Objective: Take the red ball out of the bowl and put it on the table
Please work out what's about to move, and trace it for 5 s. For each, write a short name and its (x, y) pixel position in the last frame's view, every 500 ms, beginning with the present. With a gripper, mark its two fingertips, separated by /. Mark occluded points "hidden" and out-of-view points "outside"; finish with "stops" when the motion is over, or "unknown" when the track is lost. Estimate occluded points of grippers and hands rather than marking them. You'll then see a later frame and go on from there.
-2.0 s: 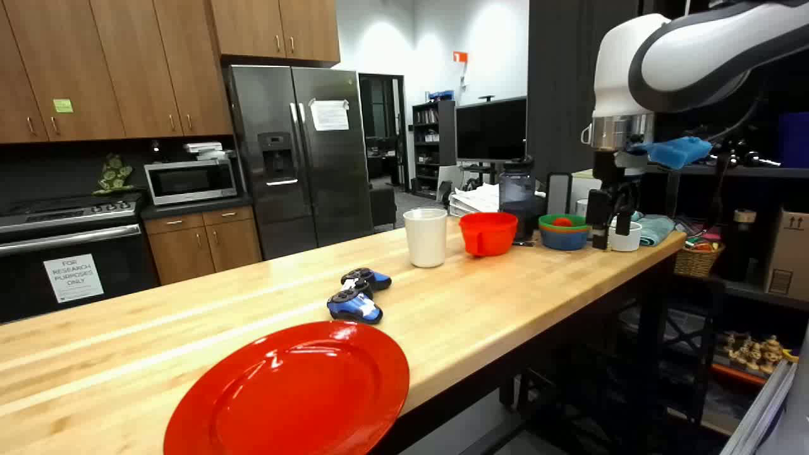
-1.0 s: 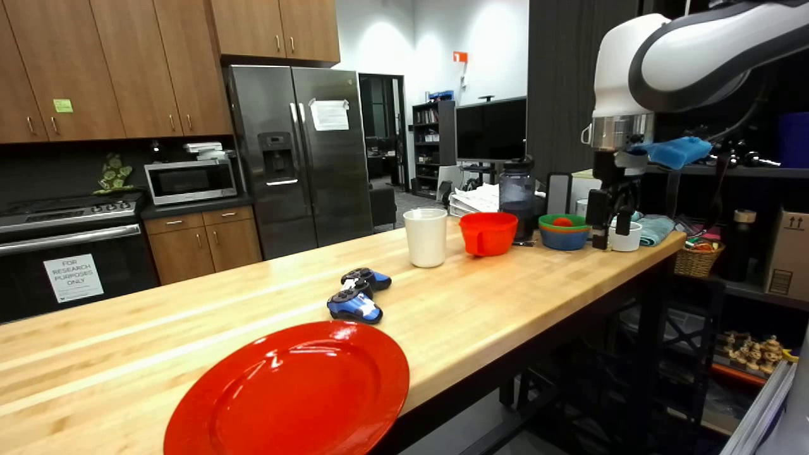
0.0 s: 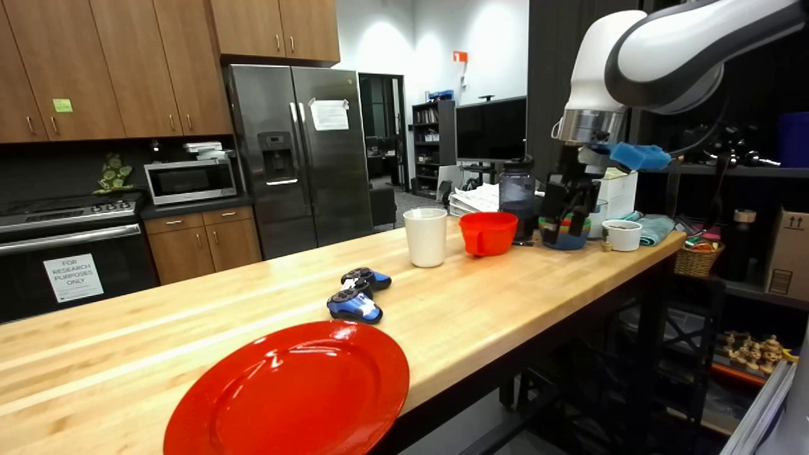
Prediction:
gripper: (573, 238)/(550, 246) (538, 221)/(518, 229) (519, 187)/(504, 198) (479, 192)/(468, 197) (456, 210)/(447, 215) (438, 234)/(432, 238) (431, 250)/(424, 256) (443, 244)/(434, 258) (488, 212)/(471, 230) (562, 206)/(541, 226) (613, 202)/(590, 223)

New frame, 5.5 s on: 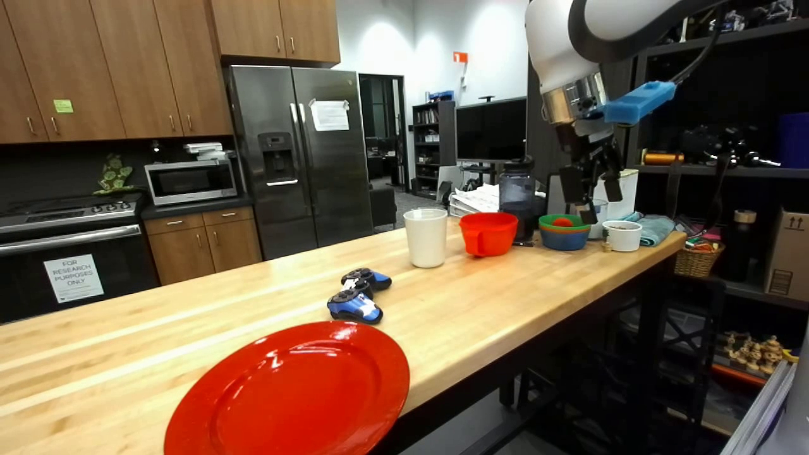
gripper: (613, 203)/(591, 224) (611, 196)/(589, 219) (624, 185)/(599, 212) (628, 199)/(595, 223) (627, 198)/(596, 223) (627, 203)/(595, 227) (611, 205)/(576, 225) (607, 199)/(571, 218) (591, 213)/(556, 227) (589, 211)/(553, 225) (593, 197)/(558, 213)

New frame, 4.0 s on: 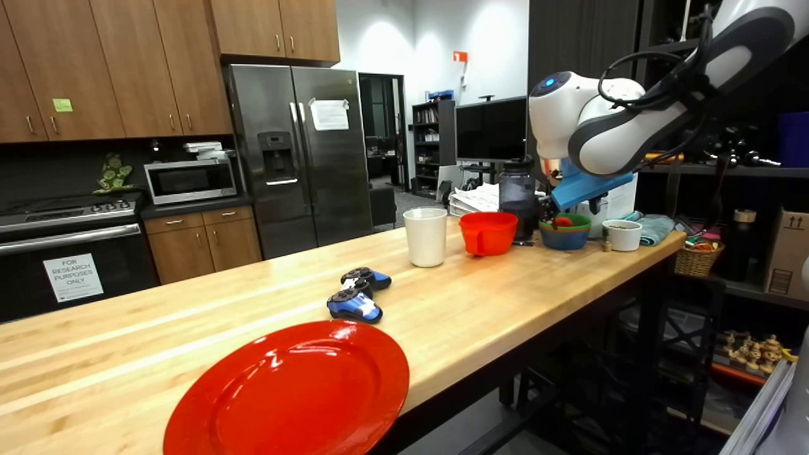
red strawberry-like ball: (562, 226) (564, 226) (565, 226) (565, 226) (565, 225) (569, 226) (573, 227) (572, 227) (571, 217) (562, 198) (541, 183)
gripper: (591, 213)/(556, 227) (589, 211)/(553, 225) (593, 197)/(558, 213) (593, 201)/(558, 216) (585, 213)/(552, 227) (586, 213)/(552, 226) (578, 219)/(555, 227) (575, 221)/(559, 227) (580, 216)/(564, 222) (574, 189)/(559, 195) (548, 178)/(533, 183)

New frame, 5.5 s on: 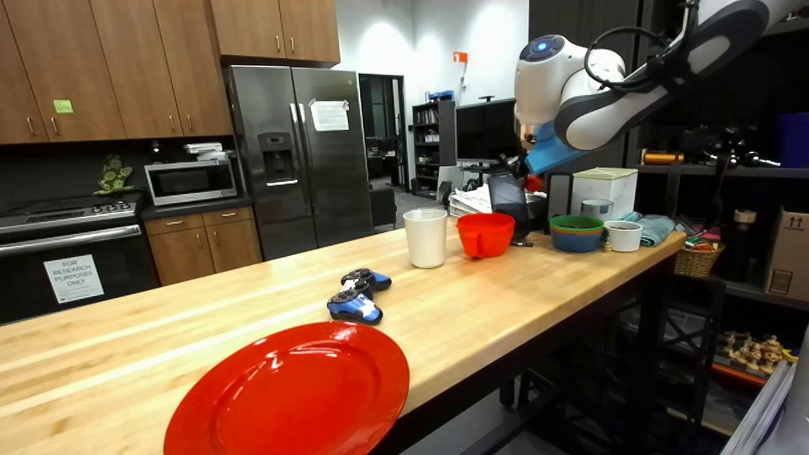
red strawberry-like ball: (533, 182) (538, 200) (537, 210) (530, 220) (518, 237) (500, 258) (465, 276) (444, 282) (424, 276) (405, 269) (393, 265)
red bowl with handle: (485, 235) (484, 235) (484, 235) (484, 235) (484, 235) (484, 235) (484, 235) (486, 235) (492, 236) (498, 237) (502, 238)
gripper: (539, 176)/(525, 181) (543, 191)/(530, 197) (551, 202)/(538, 208) (534, 214)/(522, 218) (521, 228)/(513, 233) (503, 249)/(500, 257) (457, 269)/(455, 280) (455, 256)/(448, 274) (495, 228)/(477, 250) (529, 214)/(506, 235) (543, 206)/(518, 228)

